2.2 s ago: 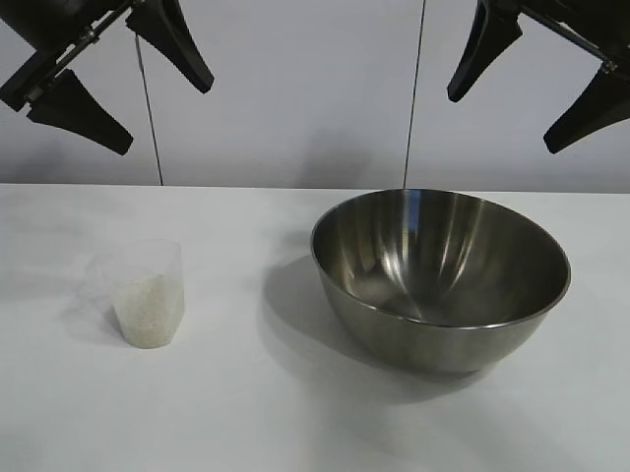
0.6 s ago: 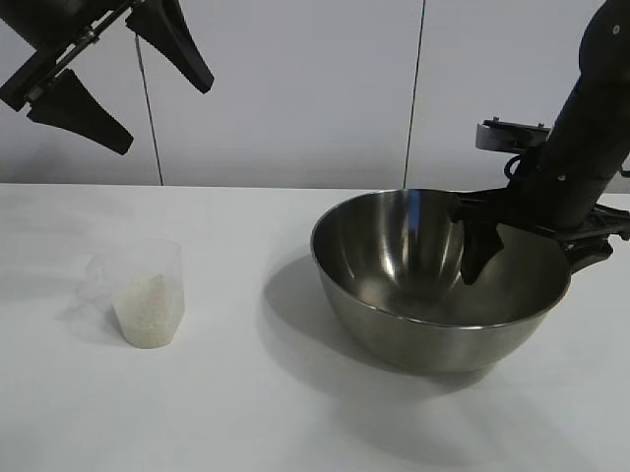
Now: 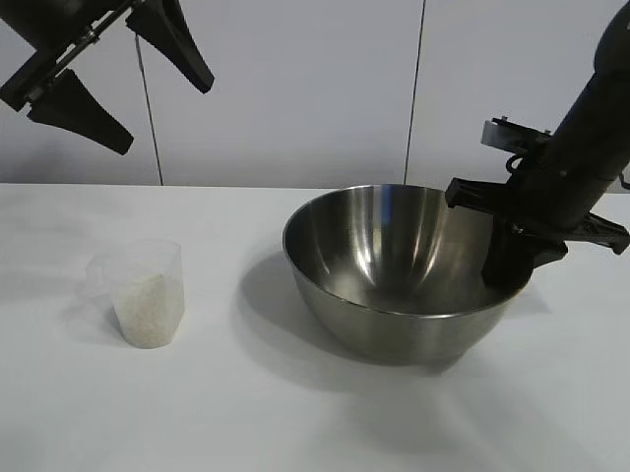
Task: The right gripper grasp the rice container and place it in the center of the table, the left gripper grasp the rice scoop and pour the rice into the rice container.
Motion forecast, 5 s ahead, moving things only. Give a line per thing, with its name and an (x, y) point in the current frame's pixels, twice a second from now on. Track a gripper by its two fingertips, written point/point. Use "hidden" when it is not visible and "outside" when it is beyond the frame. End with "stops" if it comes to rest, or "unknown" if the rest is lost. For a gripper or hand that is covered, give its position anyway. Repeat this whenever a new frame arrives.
stainless steel bowl: (407, 274) (393, 232) (330, 308) (332, 314) stops
right gripper: (494, 282)/(516, 279) (477, 249)/(504, 248) (421, 291)/(455, 286) (398, 258)/(463, 259) (381, 232)/(470, 238) outside outside outside outside outside outside

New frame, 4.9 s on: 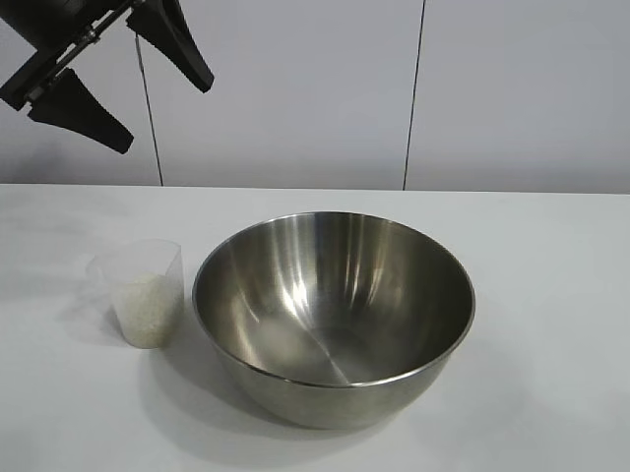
clear plastic rice scoop cup: (142, 293) (142, 293) (142, 293) (142, 293) (142, 293) (142, 293) (142, 293) (142, 293) (139, 293) (142, 286) (197, 234)
white rice: (149, 311) (149, 311) (149, 311) (149, 311) (149, 311) (149, 311) (149, 311) (149, 311) (145, 311) (147, 304) (196, 252)
left gripper: (127, 147)/(208, 87) (131, 135)/(210, 77) (96, 2)/(172, 0) outside outside (51, 313)/(31, 311) (79, 319)/(57, 316) (99, 315)/(78, 311) (108, 294)/(92, 288) (122, 265)/(110, 254) (188, 199)/(178, 189)

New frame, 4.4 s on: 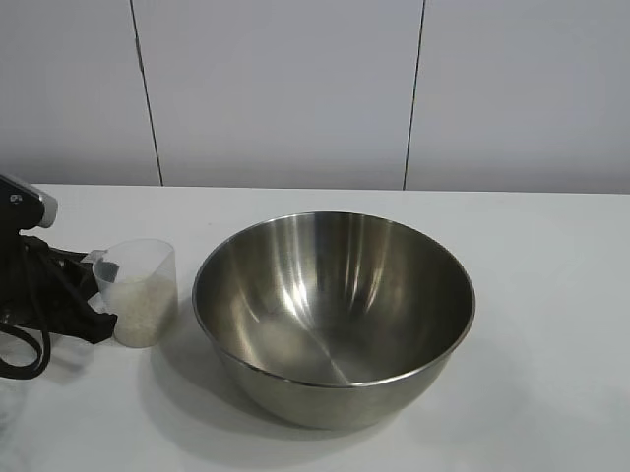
clear plastic rice scoop cup: (136, 292) (191, 240) (246, 189) (277, 185) (291, 210) (293, 201) (296, 202) (335, 217) hidden (99, 136) (114, 218)
white rice: (141, 311) (190, 258) (240, 206) (281, 236) (314, 317) (324, 346) stops
left gripper: (114, 272)/(101, 262) (180, 207)/(170, 197) (246, 141)/(238, 132) (303, 139)/(295, 136) (350, 177)/(341, 181) (362, 173)/(350, 177) (365, 173)/(353, 177) (393, 174)/(381, 178) outside (71, 103)/(57, 94) (90, 188)/(78, 179)

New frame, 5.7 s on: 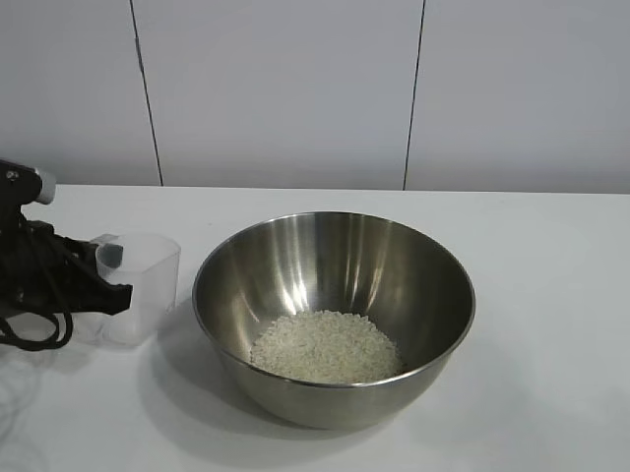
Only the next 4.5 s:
clear plastic rice scoop cup: (138, 288) (146, 296) (152, 299) stops
left gripper: (119, 257)/(106, 248) (122, 291)/(104, 282) (108, 306)/(83, 300) (75, 229)/(51, 225) outside outside outside outside outside outside

